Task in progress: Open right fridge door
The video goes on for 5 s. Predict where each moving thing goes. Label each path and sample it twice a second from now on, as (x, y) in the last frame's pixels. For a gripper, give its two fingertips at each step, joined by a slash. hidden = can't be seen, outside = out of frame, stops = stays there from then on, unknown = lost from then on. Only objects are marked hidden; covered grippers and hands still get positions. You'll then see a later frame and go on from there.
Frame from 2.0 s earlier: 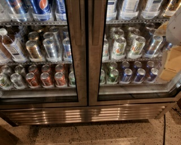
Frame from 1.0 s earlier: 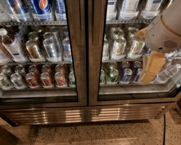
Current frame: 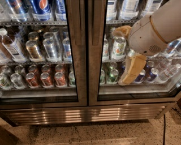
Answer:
robot gripper: (112, 33)/(120, 84) (110, 25)/(116, 75) (109, 20)/(115, 67) (105, 19)/(109, 64) (100, 20)/(103, 64) (96, 23)/(100, 64) (93, 25)/(96, 65) (93, 26)/(96, 65) (92, 26)/(94, 64) (92, 27)/(92, 56) (92, 27)/(92, 42)

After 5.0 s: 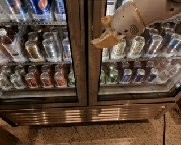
robot gripper: (92, 27)/(92, 42) (92, 28)/(92, 39) (92, 28)/(92, 38) (92, 28)/(93, 36) (92, 28)/(93, 35) (92, 28)/(93, 34) (92, 28)/(93, 33) (91, 28)/(93, 32) (92, 28)/(93, 31) stops

